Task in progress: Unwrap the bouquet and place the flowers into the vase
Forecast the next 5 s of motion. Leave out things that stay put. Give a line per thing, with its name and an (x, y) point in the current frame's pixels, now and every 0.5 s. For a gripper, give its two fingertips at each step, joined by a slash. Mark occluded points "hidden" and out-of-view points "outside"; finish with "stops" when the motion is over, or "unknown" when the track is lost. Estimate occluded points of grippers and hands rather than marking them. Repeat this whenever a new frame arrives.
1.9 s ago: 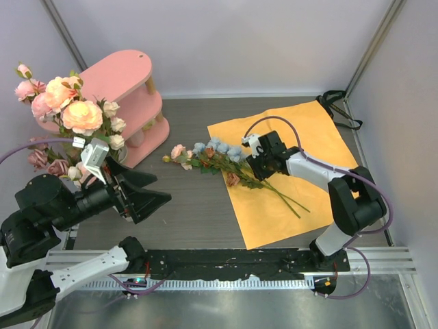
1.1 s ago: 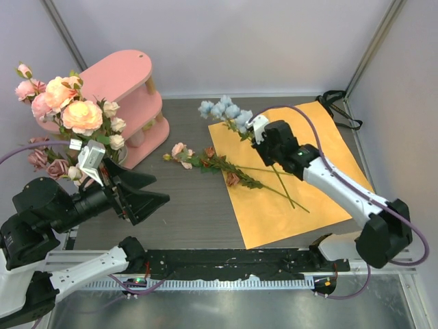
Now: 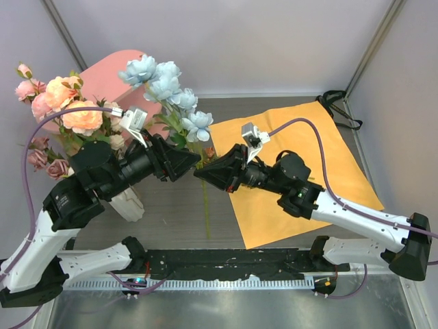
blue flower stem: (178, 113) (161, 109) (81, 122) (61, 117) (68, 113) (75, 114) (84, 121) (91, 133) (98, 145) (104, 157) (114, 168)
robot's left gripper: (188, 150)/(198, 155) (190, 152)/(190, 152) (101, 147)/(101, 147) (112, 134)/(112, 134) (98, 122)/(98, 122) (104, 130)/(104, 130) (107, 141)/(107, 141) (104, 152)/(104, 152) (111, 158)/(113, 158) (98, 169)/(122, 167) (107, 172)/(126, 175)
robot's right gripper: (195, 172)/(195, 170) (184, 179)/(187, 168) (194, 177)/(204, 159) (197, 177)/(210, 161) (202, 177)/(216, 162) (205, 178)/(218, 162) (206, 179)/(220, 163) (206, 181)/(220, 166) (208, 182)/(223, 168) (228, 175)/(246, 163) (241, 171)/(258, 160)

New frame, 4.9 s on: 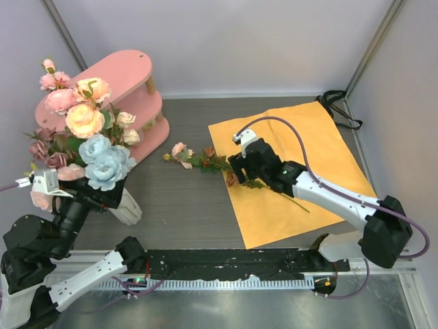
blue flower stem: (107, 167) (139, 171) (134, 159) (134, 159) (135, 158) (137, 158) (136, 159) (136, 160) (135, 161) stops
brown rose stem: (241, 175) (241, 175) (241, 175) (241, 175) (239, 156) (233, 128) (215, 128) (197, 129) (181, 132) (152, 143) (86, 164)
robot's left gripper: (103, 171)/(124, 173) (95, 167)/(107, 178) (110, 166)/(124, 177) (116, 166)/(131, 179) (121, 165)/(137, 176) (145, 159)/(161, 173) (181, 151)/(197, 163) (180, 155)/(193, 166) (188, 151)/(202, 158) (191, 156)/(192, 156) (107, 154)/(108, 156)
robot's right gripper: (238, 170)/(256, 159) (254, 174)/(264, 166) (245, 175)/(256, 167) (250, 186)/(258, 178) (253, 182)/(254, 182) (241, 148)/(241, 148) (198, 159)/(198, 159) (186, 173)/(186, 172) (182, 173)/(182, 173) (177, 188)/(176, 181) (192, 195)/(201, 172)

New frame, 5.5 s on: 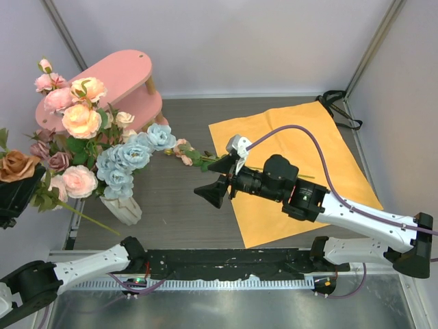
brown rose stem: (27, 182) (40, 124) (55, 103) (68, 103) (79, 122) (79, 135) (68, 145) (63, 150) (70, 148) (84, 154) (79, 160)
robot's left gripper: (43, 163)/(46, 165) (70, 131)/(74, 133) (77, 113)/(81, 115) (105, 123)/(110, 125) (103, 137)/(108, 138) (103, 150)/(107, 150) (86, 158)/(111, 156) (71, 161)/(97, 159) (85, 156)/(89, 155) (101, 161)/(105, 160) (69, 158)/(92, 155)
robot's right gripper: (195, 190)/(207, 168) (192, 191)/(205, 170) (193, 191)/(205, 170) (193, 192)/(205, 171) (193, 193)/(206, 172) (193, 192)/(205, 172) (193, 194)/(206, 173) (196, 190)/(210, 170) (196, 191)/(210, 173) (194, 193)/(208, 175) (209, 176)/(226, 162)

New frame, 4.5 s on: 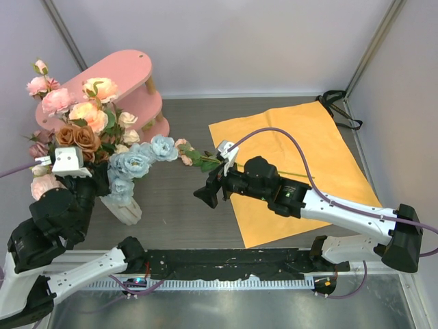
brown rose stem: (86, 154) (79, 161) (77, 164) stops
peach rose stem: (214, 160) (214, 160) (214, 160) (214, 159) (216, 143) (214, 104) (199, 85) (170, 103) (108, 134) (21, 180) (14, 167)
robot's left gripper: (99, 161)/(104, 161) (69, 157)/(92, 155) (99, 160)/(109, 178) (143, 162)/(157, 181) (153, 160)/(169, 179) (163, 148)/(177, 165) (198, 140)/(212, 152) (203, 145)/(204, 146) (136, 173)/(136, 173) (55, 173)/(56, 173) outside
robot's right gripper: (194, 193)/(208, 175) (215, 170)/(233, 157) (243, 175)/(254, 165) (235, 167)/(240, 159) (238, 164)/(238, 164) (235, 122)/(235, 122) (205, 150)/(206, 150) (194, 166)/(194, 165) (200, 168)/(207, 147) (191, 166)/(201, 149) (188, 168)/(198, 151)

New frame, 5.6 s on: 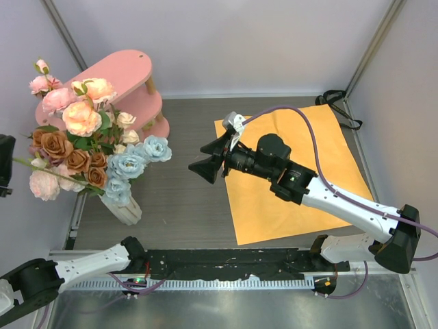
blue flower stem: (131, 168) (131, 168) (131, 168) (131, 166) (130, 161) (130, 159) (130, 158) (130, 158) (130, 158) (130, 156) (129, 154)
brown rose stem: (75, 160) (75, 160) (77, 160) (79, 160) (82, 161) (83, 162) (83, 163) (83, 164) (83, 164) (84, 165) (85, 167)
peach rose stem: (17, 162) (12, 150) (15, 127) (23, 109) (33, 121) (44, 128) (52, 140) (67, 156) (57, 163) (57, 162) (61, 160)
robot's left gripper: (8, 135)/(10, 135) (25, 130)/(26, 130) (43, 131)/(44, 131) (69, 134)/(70, 135) (77, 147)/(78, 147) (86, 158)/(87, 158) (94, 167)/(95, 167) (85, 174)/(95, 176) (70, 176)/(83, 177) (85, 175)/(88, 176) (90, 178)/(97, 179)
robot's right gripper: (189, 166)/(200, 150) (190, 166)/(200, 150) (190, 166)/(200, 150) (192, 168)/(202, 152) (193, 168)/(203, 153) (193, 168)/(202, 153) (192, 168)/(201, 154) (192, 169)/(201, 155) (191, 170)/(200, 156) (191, 172)/(200, 158) (191, 173)/(200, 160)

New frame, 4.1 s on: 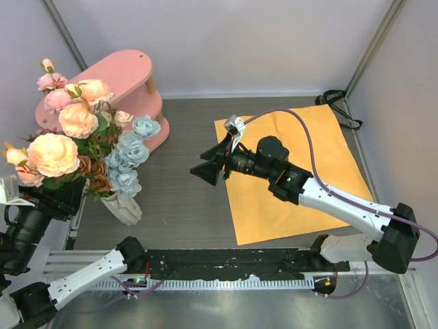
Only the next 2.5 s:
peach rose stem: (53, 164) (58, 162) (62, 159) (68, 164) (77, 177) (81, 181)
robot's left gripper: (70, 176)/(83, 177) (90, 176)/(93, 176) (87, 178)/(97, 180) (91, 179)/(91, 179) (66, 180)/(84, 186) (69, 129)/(71, 163)
robot's right gripper: (191, 171)/(200, 157) (191, 172)/(200, 158) (191, 173)/(200, 160) (191, 173)/(200, 160) (192, 173)/(202, 161) (210, 161)/(230, 154)

